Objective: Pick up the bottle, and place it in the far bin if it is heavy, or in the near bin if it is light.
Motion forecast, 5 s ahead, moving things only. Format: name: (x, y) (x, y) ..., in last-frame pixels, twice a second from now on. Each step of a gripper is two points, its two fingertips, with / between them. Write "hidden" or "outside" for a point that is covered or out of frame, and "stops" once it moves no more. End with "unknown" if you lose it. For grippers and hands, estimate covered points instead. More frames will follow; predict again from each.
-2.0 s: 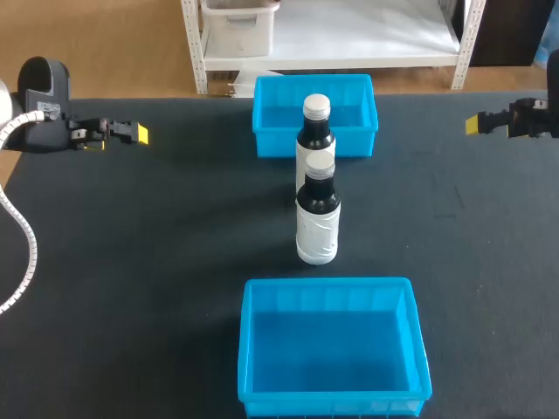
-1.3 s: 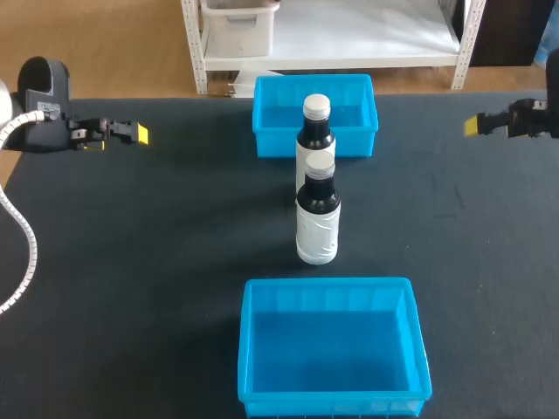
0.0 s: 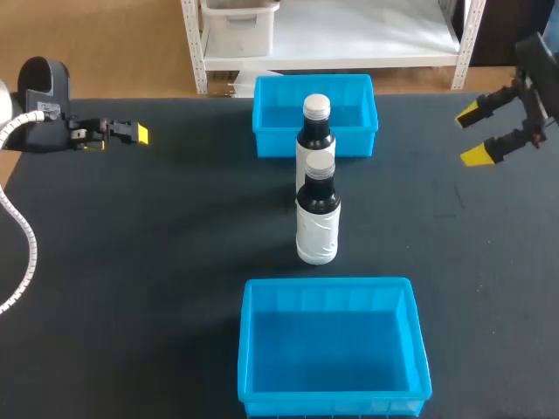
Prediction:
dark bottle with white wrap: (318, 211) (318, 211) (318, 211) (318, 211) (318, 211) (318, 211) (318, 211) (318, 211) (318, 212) (322, 207) (343, 188)
robot's right gripper: (463, 159)/(459, 125) (425, 182)/(421, 144) (382, 200)/(380, 158) (358, 201)/(355, 160) (339, 206)/(335, 165) (320, 210)/(315, 170) (310, 209)/(307, 170) (310, 207)/(307, 172) (308, 197)/(307, 179) (311, 193)/(309, 175) (332, 169)/(332, 150)

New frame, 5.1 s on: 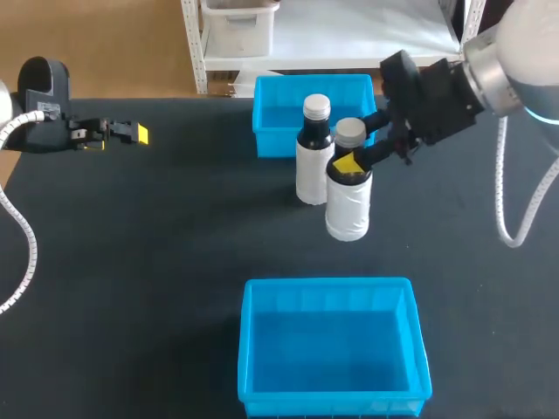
dark bottle with white wrap: (348, 183) (383, 174) (416, 168) (440, 156) (452, 132) (463, 107) (450, 86) (402, 70) (353, 54) (326, 61) (303, 74)
robot's right gripper: (338, 165)/(338, 146) (374, 156)/(377, 137) (407, 149)/(411, 130) (442, 144)/(447, 127) (467, 141)/(472, 123) (471, 105)/(476, 87) (449, 55)/(453, 39) (388, 23)/(393, 8) (340, 27)/(345, 13) (306, 38)/(310, 25) (282, 51)/(285, 38)

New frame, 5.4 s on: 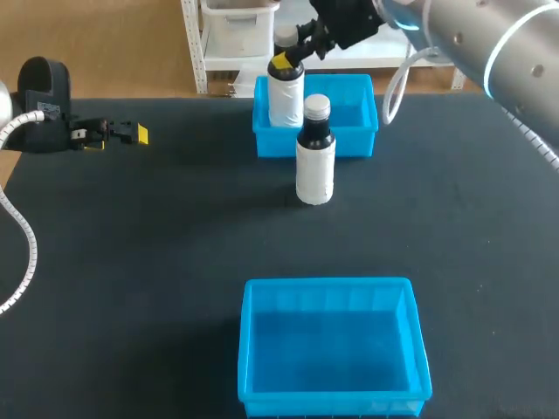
robot's right gripper: (274, 62)/(278, 49) (272, 69)/(277, 56) (271, 74)/(277, 60) (273, 77)/(283, 55) (317, 72)/(327, 48) (366, 75)/(370, 53) (378, 107)/(372, 84) (365, 140)/(358, 113) (347, 145)/(347, 111) (331, 146)/(332, 110) (317, 142)/(316, 108)

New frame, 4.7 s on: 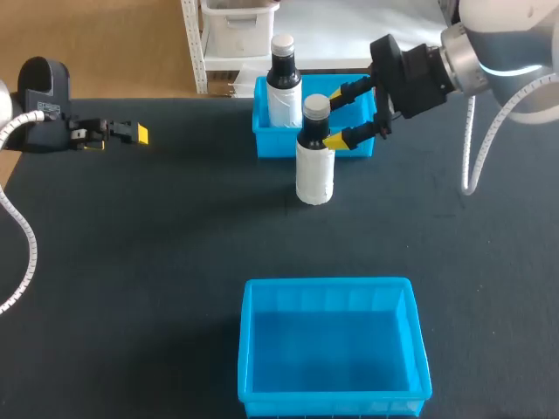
dark bottle with white wrap: (315, 153) (315, 153) (315, 153) (315, 153) (315, 152) (325, 141) (366, 123) (419, 119) (458, 124) (459, 136) (440, 148)
robot's right gripper: (326, 144)/(326, 108) (313, 141)/(312, 107) (309, 141)/(309, 111) (309, 140)/(308, 116) (308, 134)/(307, 119) (317, 123)/(316, 107) (358, 104)/(359, 87) (414, 99)/(417, 83) (454, 101)/(459, 85) (474, 120)/(479, 102) (447, 124)/(450, 104)

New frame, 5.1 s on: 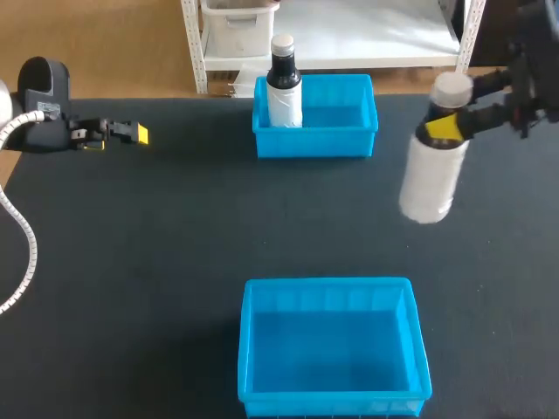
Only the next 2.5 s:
dark bottle with white wrap: (437, 151) (380, 200) (322, 249) (300, 277) (294, 292) (294, 297)
robot's right gripper: (431, 128)/(434, 107) (349, 192)/(352, 168) (302, 234)/(303, 208) (289, 266)/(285, 240) (284, 282)/(278, 257) (285, 286)/(279, 261)

